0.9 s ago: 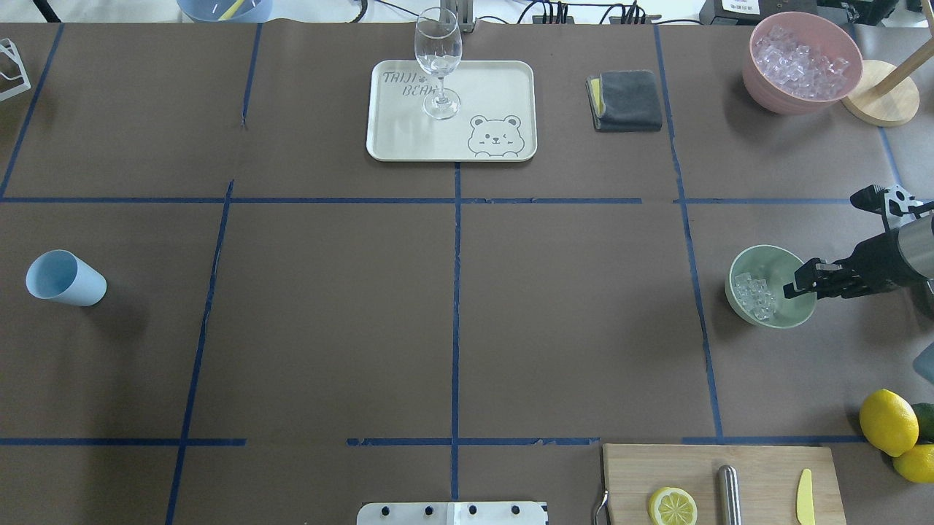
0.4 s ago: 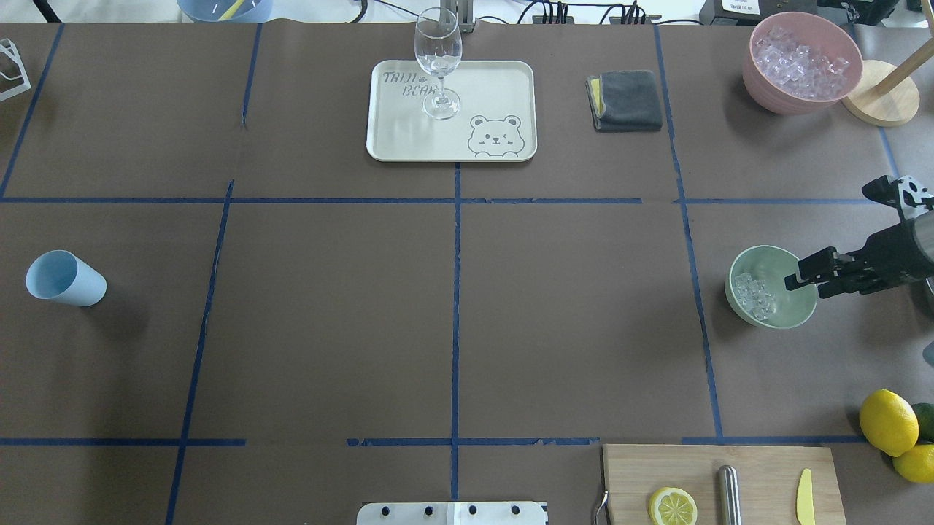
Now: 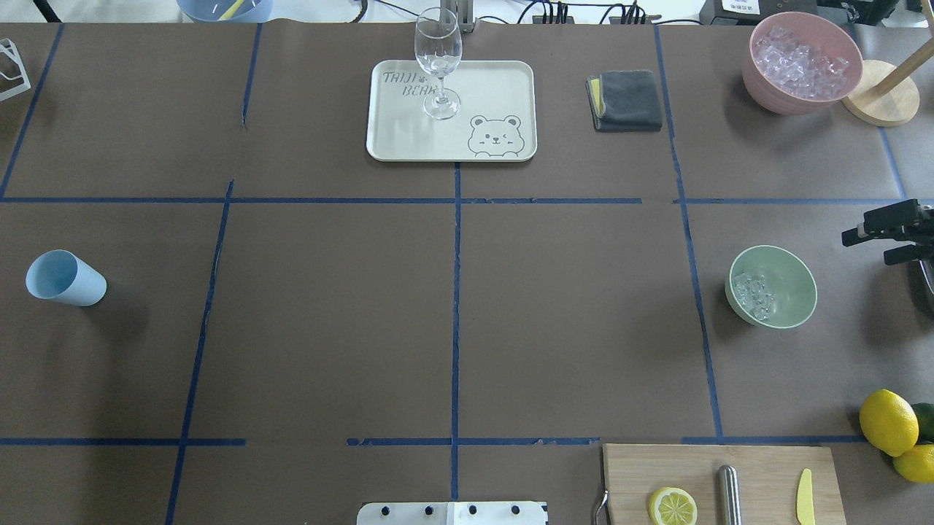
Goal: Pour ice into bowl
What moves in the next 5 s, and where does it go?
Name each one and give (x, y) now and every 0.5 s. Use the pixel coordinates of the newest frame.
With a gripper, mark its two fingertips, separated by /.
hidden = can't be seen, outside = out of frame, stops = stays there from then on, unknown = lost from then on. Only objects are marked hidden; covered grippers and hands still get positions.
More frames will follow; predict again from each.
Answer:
robot's right gripper: (849, 238)/(888, 255) (896, 219)/outside outside outside outside outside outside outside stops

